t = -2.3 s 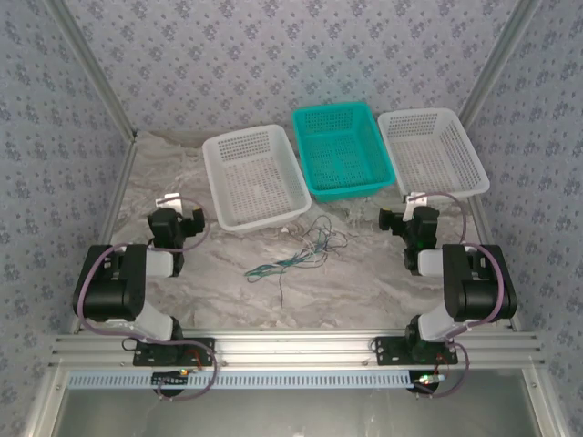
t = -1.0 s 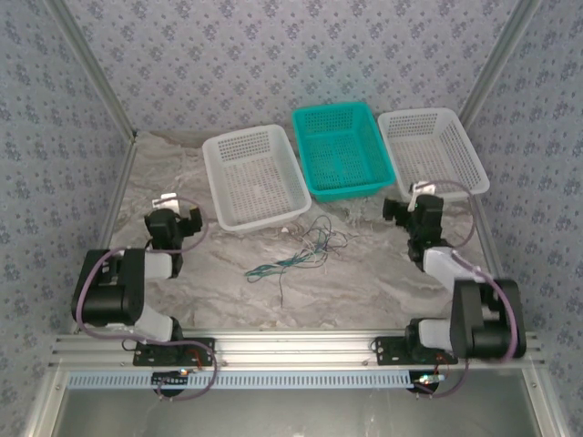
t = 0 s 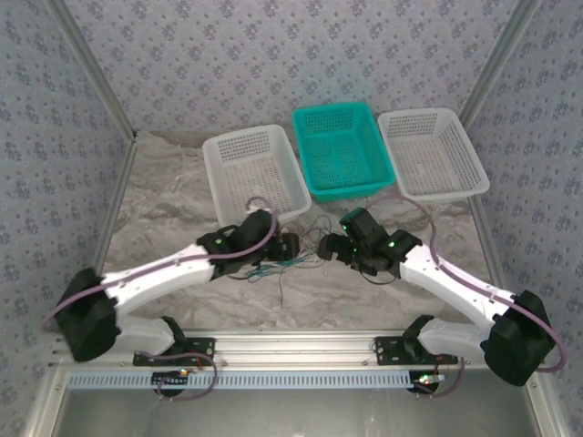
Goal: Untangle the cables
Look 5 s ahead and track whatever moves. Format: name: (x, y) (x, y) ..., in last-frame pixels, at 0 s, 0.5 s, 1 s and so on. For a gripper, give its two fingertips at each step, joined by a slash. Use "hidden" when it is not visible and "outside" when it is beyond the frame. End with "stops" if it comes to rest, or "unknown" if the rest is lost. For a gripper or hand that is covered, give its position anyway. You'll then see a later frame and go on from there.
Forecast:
white cable: (312, 248) (313, 248) (314, 248) (330, 234) (349, 225) (347, 224) (338, 228) (344, 228) (366, 251) (355, 244) (352, 242)
white cable: (308, 250) (309, 250) (310, 250) (327, 236) (348, 227) (344, 228) (334, 234) (348, 237) (371, 259) (366, 256) (360, 254)
white cable: (305, 254) (306, 254) (306, 253) (324, 240) (345, 230) (341, 231) (330, 236) (344, 237) (365, 256) (361, 257) (353, 255)
green cables: (290, 259) (290, 258) (291, 258) (313, 245) (340, 235) (335, 236) (319, 242) (336, 239) (355, 257) (351, 260) (341, 260)
dark cables: (312, 252) (312, 252) (312, 252) (328, 239) (350, 228) (345, 232) (332, 244) (344, 244) (366, 263) (362, 265) (354, 262)
robot's left gripper: (271, 245)/(294, 243) (300, 250)/(316, 250) (313, 243)/(313, 243) (332, 223)/(332, 223) (349, 221)/(349, 221) (334, 211)/(334, 211) (334, 216)/(334, 216) (327, 218)/(327, 218) (280, 214)/(286, 214) (323, 240)/(334, 242) (315, 220)/(337, 216)
robot's right gripper: (325, 251)/(355, 261) (348, 249)/(377, 265) (348, 250)/(378, 264) (338, 249)/(364, 241) (343, 232)/(353, 228) (344, 230)/(354, 226) (333, 230)/(347, 221) (345, 217)/(346, 217) (376, 233)/(378, 234) (370, 235)/(371, 236) (356, 231)/(357, 231)

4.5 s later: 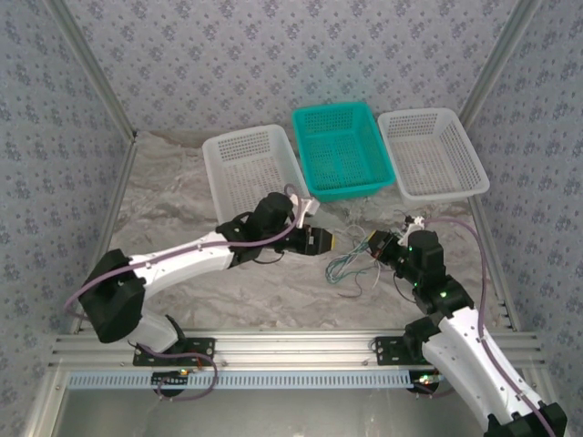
white cable: (355, 244) (352, 242) (348, 238) (331, 224) (295, 212) (265, 201) (242, 188) (235, 142) (245, 153) (253, 171) (256, 184)
white cable: (366, 256) (360, 254) (359, 251) (370, 251) (389, 257) (397, 264) (397, 271) stops
white cable: (361, 257) (353, 255) (353, 251) (365, 247) (386, 251) (393, 261) (391, 269) stops
green cables: (351, 260) (341, 260) (341, 255) (354, 243) (375, 244) (382, 256) (381, 267) stops
dark cables: (362, 265) (354, 262) (354, 258) (369, 257) (391, 264) (399, 272) (398, 278) stops
robot's left gripper: (323, 240)/(333, 242) (316, 220)/(337, 217) (328, 224)/(334, 222) (301, 209)/(301, 209) (232, 188)/(232, 188) (185, 174)/(185, 174) (216, 163)/(216, 163) (194, 77)/(194, 77) (224, 71)/(224, 71) (230, 138)/(239, 136) (211, 135)/(240, 132)
robot's right gripper: (370, 235)/(372, 236) (356, 231)/(357, 231) (355, 227)/(356, 227) (383, 232)/(384, 233) (419, 254)/(420, 255) (418, 263)/(419, 264) (400, 212)/(425, 236) (396, 204)/(420, 228) (396, 209)/(419, 233) (396, 211)/(418, 236) (417, 232)/(435, 264)

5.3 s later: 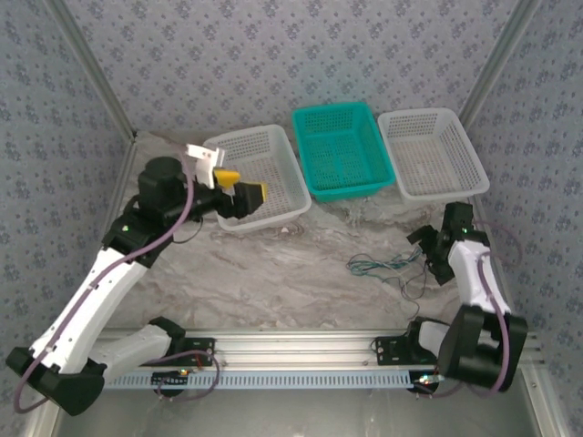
white cable: (396, 271) (374, 255) (351, 239) (332, 226) (328, 225) (332, 221) (314, 200) (288, 160) (262, 120) (244, 111) (237, 151)
white cable: (391, 268) (369, 252) (347, 237) (328, 225) (326, 224) (344, 229) (372, 246) (374, 255) (377, 264) (378, 269) (378, 269)
green cables: (381, 264) (358, 250) (336, 235) (317, 224) (314, 226) (334, 230) (367, 247) (369, 256) (370, 266) (372, 271) (372, 271)
dark cables: (402, 277) (381, 263) (361, 249) (343, 237) (338, 237) (350, 240) (376, 256) (377, 264) (377, 272) (377, 277) (377, 277)
robot's left gripper: (240, 176)/(265, 185) (260, 194)/(284, 204) (311, 219)/(328, 235) (323, 216)/(330, 222) (324, 219)/(330, 224) (319, 207)/(319, 207) (263, 173)/(263, 173) (186, 146)/(186, 146) (162, 77)/(162, 77) (179, 33)/(179, 33) (240, 120)/(240, 120)
robot's right gripper: (414, 244)/(434, 272) (413, 247)/(414, 248) (383, 204)/(384, 205) (345, 203)/(346, 203) (345, 200)/(346, 201) (373, 206)/(374, 206) (403, 238)/(404, 239) (414, 263)/(415, 264) stops

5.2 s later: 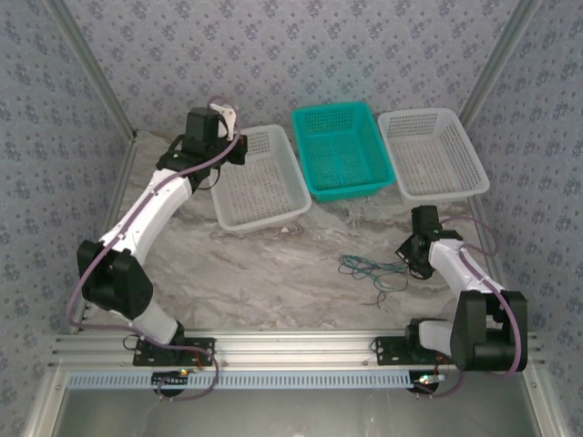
white cable: (235, 167) (220, 137) (226, 118) (237, 155) (244, 178) stops
white cable: (378, 269) (378, 269) (378, 269) (364, 248) (345, 237) (321, 239) (312, 239) (315, 240) (315, 243) (315, 239) (330, 257)
green cables: (372, 271) (372, 271) (372, 271) (356, 251) (338, 239) (316, 240) (309, 242) (312, 244) (310, 251) (310, 250) (326, 267)
dark cables: (377, 277) (377, 277) (377, 277) (368, 259) (354, 247) (332, 244) (324, 244) (327, 246) (326, 252) (326, 250) (340, 267)
robot's left gripper: (244, 141)/(244, 141) (198, 80)/(198, 80) (213, 30)/(213, 30) (236, 129)/(257, 131) (250, 145)/(270, 153) (309, 197)/(322, 208) (319, 195)/(329, 201) (291, 173)/(307, 183) (302, 180)/(316, 184) (308, 180)/(308, 180) (274, 156)/(274, 156)
robot's right gripper: (412, 261)/(412, 262) (410, 261)/(411, 261) (410, 260)/(411, 260) (400, 243)/(401, 243) (374, 209)/(374, 209) (342, 205)/(343, 205) (328, 204)/(329, 204) (330, 210)/(331, 210) (325, 216)/(326, 216) (327, 215)/(327, 215) (355, 243)/(356, 243)

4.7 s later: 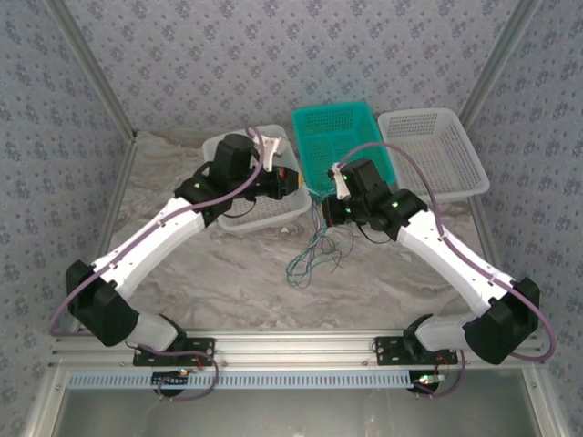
white cable: (315, 235) (341, 271) (323, 253) (317, 250) (320, 234) (324, 227) (326, 230) (324, 231) (318, 234) (319, 234) (306, 213)
green cables: (312, 247) (335, 281) (316, 263) (310, 261) (314, 241) (319, 233) (322, 237) (321, 238) (316, 243) (317, 244) (318, 233)
dark cables: (326, 248) (349, 280) (333, 262) (326, 259) (328, 236) (331, 227) (332, 236) (331, 237) (321, 240) (321, 240) (319, 230)
robot's left gripper: (300, 177)/(300, 177) (274, 153)/(274, 153) (305, 191)/(314, 192) (320, 195)/(327, 195) (324, 192)/(324, 192) (324, 192)/(324, 192) (328, 197)/(328, 197) (328, 195)/(328, 195) (328, 194)/(328, 194) (327, 194)/(327, 194) (316, 183)/(316, 183)
robot's right gripper: (327, 209)/(328, 209) (356, 245)/(357, 245) (340, 227)/(341, 227) (331, 225)/(332, 225) (327, 232)/(344, 231) (338, 232)/(364, 229) (342, 212)/(357, 211) (334, 208)/(343, 207) (321, 214)/(336, 211) (318, 233)/(335, 220) (324, 215)/(331, 212)

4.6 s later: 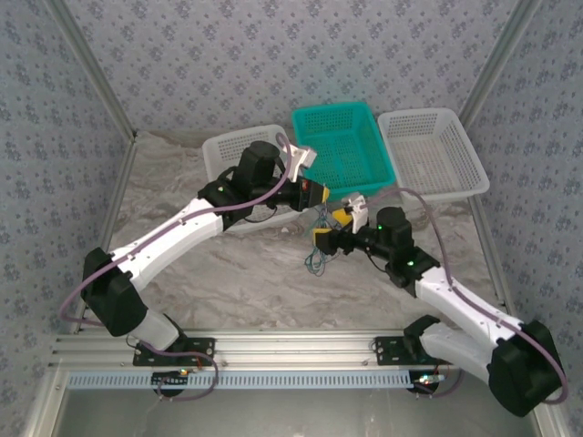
white cable: (321, 234) (302, 207) (267, 185) (220, 194) (226, 202) (244, 206) (237, 189) (233, 164) (234, 136) (280, 161) (267, 189)
green cables: (319, 244) (317, 230) (293, 219) (225, 224) (228, 230) (257, 236) (246, 218) (265, 208) (295, 210) (294, 220) (279, 239)
dark cables: (322, 239) (318, 227) (293, 222) (230, 236) (239, 250) (276, 267) (257, 237) (286, 239) (321, 235) (318, 248) (294, 253)
robot's left gripper: (328, 193)/(328, 193) (297, 168)/(297, 168) (229, 130)/(229, 130) (213, 127)/(213, 127) (235, 144)/(235, 144) (233, 145)/(233, 145) (220, 131)/(220, 131) (176, 81)/(176, 81) (127, 25)/(127, 25) (248, 76)/(248, 76) (253, 120)/(253, 120)
robot's right gripper: (314, 230)/(333, 215) (328, 218)/(335, 215) (362, 229)/(365, 229) (344, 236)/(363, 233) (266, 234)/(287, 216) (230, 239)/(252, 221) (262, 245)/(264, 244) (297, 251)/(297, 250) (359, 258)/(360, 259) (356, 261)/(377, 260) (308, 252)/(333, 242)

